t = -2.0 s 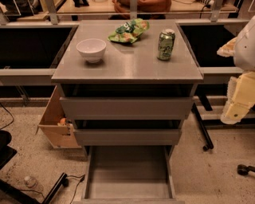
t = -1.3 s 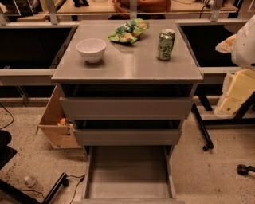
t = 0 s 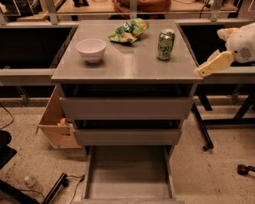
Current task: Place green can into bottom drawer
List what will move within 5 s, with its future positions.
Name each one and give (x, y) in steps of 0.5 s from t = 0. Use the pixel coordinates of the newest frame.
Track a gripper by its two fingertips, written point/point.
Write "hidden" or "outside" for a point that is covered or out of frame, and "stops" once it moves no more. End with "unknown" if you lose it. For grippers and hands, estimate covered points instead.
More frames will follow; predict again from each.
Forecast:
green soda can: (166, 45) (166, 45) (166, 45) (166, 45) (166, 45) (166, 45) (166, 45) (167, 43) (167, 40) (167, 38) (182, 40)
robot gripper: (196, 73)/(218, 33) (191, 66)/(216, 30) (186, 60)/(213, 27) (176, 47)/(206, 23) (167, 35)/(198, 20) (160, 37)/(187, 24) (153, 39)/(175, 28) (155, 38)/(163, 32) (156, 36)/(164, 29) (156, 34)/(164, 27) (170, 36)/(179, 28)

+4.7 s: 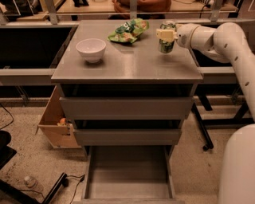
green soda can: (167, 37) (189, 41) (212, 45) (225, 55) (219, 78) (214, 96) (209, 106) (200, 134) (187, 147) (178, 153) (170, 153)
robot gripper: (157, 33)/(165, 26) (177, 38)/(187, 29) (197, 42)/(208, 31) (209, 53)/(222, 41) (205, 75)/(220, 64) (202, 93)/(217, 83) (198, 103)/(212, 93) (189, 133)/(202, 121) (177, 147)/(188, 135) (168, 153)/(178, 142) (161, 153)/(170, 142)

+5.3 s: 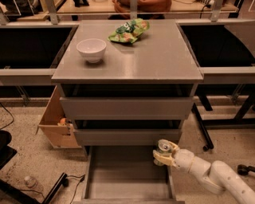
green soda can: (163, 153) (149, 153) (139, 154) (136, 154) (127, 156) (118, 160) (113, 165) (111, 168) (111, 169) stops
robot gripper: (154, 153)/(162, 141) (141, 155)/(147, 143) (131, 156)/(136, 144) (128, 157)/(134, 145) (120, 159)/(125, 147) (112, 165)/(116, 152) (107, 170)/(110, 157) (105, 172)/(109, 160) (104, 173)/(108, 161) stops

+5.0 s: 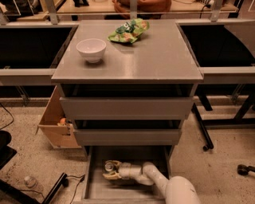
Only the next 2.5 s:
robot gripper: (103, 175)/(107, 161) (106, 184)/(113, 155) (111, 184)/(118, 154) (123, 183)/(129, 152) (138, 182)/(145, 150) (146, 182)/(155, 149)

